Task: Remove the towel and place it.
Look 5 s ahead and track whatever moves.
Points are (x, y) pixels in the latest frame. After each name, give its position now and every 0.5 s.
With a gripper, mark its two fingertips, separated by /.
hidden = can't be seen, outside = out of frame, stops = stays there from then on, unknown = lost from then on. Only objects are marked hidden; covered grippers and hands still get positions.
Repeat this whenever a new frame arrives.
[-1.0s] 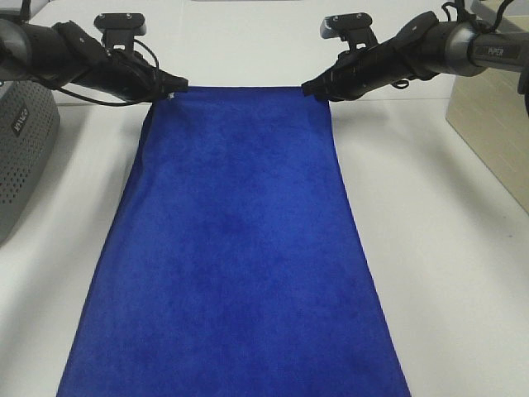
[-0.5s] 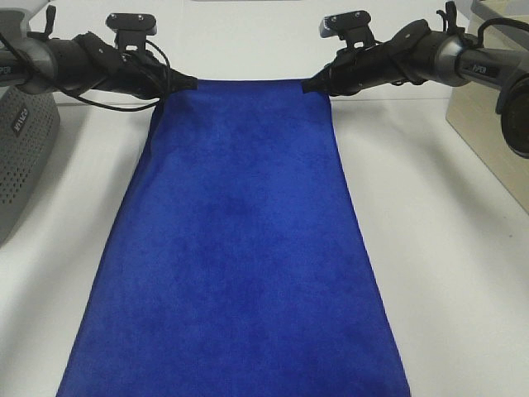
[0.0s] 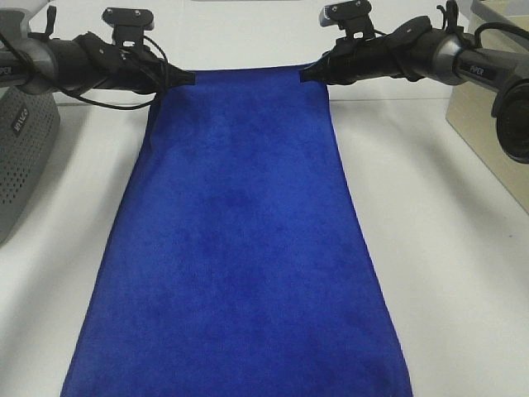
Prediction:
blue towel: (236, 248) (236, 253) (236, 255) stops
left gripper: (194, 76)/(193, 82) (195, 86)/(194, 92) (193, 90)/(192, 96) (191, 91)/(183, 103) (177, 77)/(141, 76) (168, 68)/(114, 57) outside outside outside outside outside
right gripper: (300, 73)/(301, 79) (298, 89)/(299, 95) (299, 92)/(301, 98) (298, 103)/(312, 111) (323, 81)/(355, 84) (340, 65)/(381, 65) outside outside outside outside outside

